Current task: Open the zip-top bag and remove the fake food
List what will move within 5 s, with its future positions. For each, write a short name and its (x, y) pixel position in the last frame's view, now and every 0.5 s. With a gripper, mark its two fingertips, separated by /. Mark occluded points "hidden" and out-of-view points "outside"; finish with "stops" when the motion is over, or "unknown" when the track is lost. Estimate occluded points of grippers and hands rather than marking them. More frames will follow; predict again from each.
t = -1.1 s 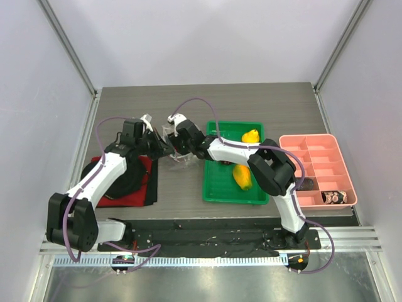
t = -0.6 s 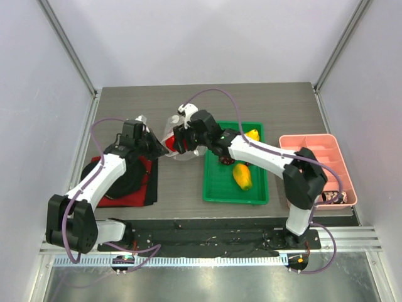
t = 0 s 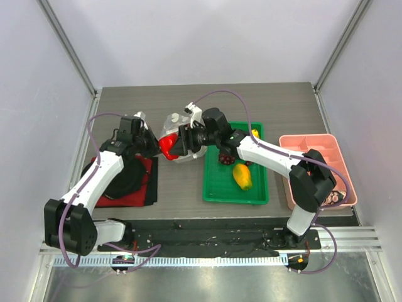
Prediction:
clear polka-dot zip-top bag: (183, 138) (182, 133) (183, 132) (183, 133) (184, 135) (183, 138) (180, 141) (178, 140) (177, 135) (180, 131) (184, 132)
red bell pepper: (170, 147) (169, 147) (170, 137) (179, 138) (184, 140) (181, 141) (178, 143) (175, 142) hidden (176, 137) (177, 144)
robot's left gripper: (164, 149)/(164, 149) (165, 144)/(165, 144) (167, 136)/(167, 136) (172, 144)/(172, 144) (174, 146)/(174, 146) (173, 149)/(173, 149) stops
robot's right gripper: (169, 153)/(178, 149) (169, 159)/(176, 155) (170, 149)/(178, 146) (167, 141)/(174, 138) (169, 139)/(182, 135) (174, 146)/(192, 142) (170, 140)/(189, 140) (170, 140)/(184, 139) (172, 141)/(186, 139) (169, 140)/(181, 142) (172, 149)/(182, 152)

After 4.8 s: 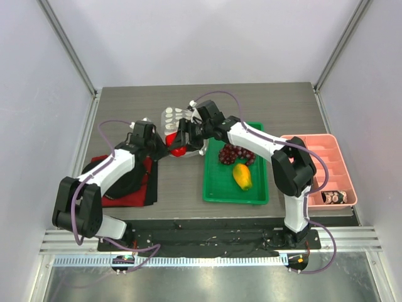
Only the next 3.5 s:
clear polka-dot zip-top bag: (183, 132) (185, 131) (185, 127) (181, 124) (176, 116) (161, 112) (147, 115) (134, 128)
red bell pepper: (176, 144) (178, 144) (175, 139) (176, 128) (182, 119) (209, 147) (227, 181) (228, 185)
robot's left gripper: (171, 152)/(171, 152) (173, 148)/(173, 148) (172, 142)/(172, 142) (169, 137)/(169, 137) (164, 120)/(164, 120) (160, 109)/(164, 107) (154, 118)/(175, 111) (167, 151)/(185, 148)
robot's right gripper: (171, 150)/(182, 152) (174, 149)/(183, 150) (171, 147)/(181, 144) (172, 135)/(183, 132) (178, 128)/(189, 124) (219, 179)/(233, 175) (219, 188)/(239, 183) (225, 170)/(245, 168)

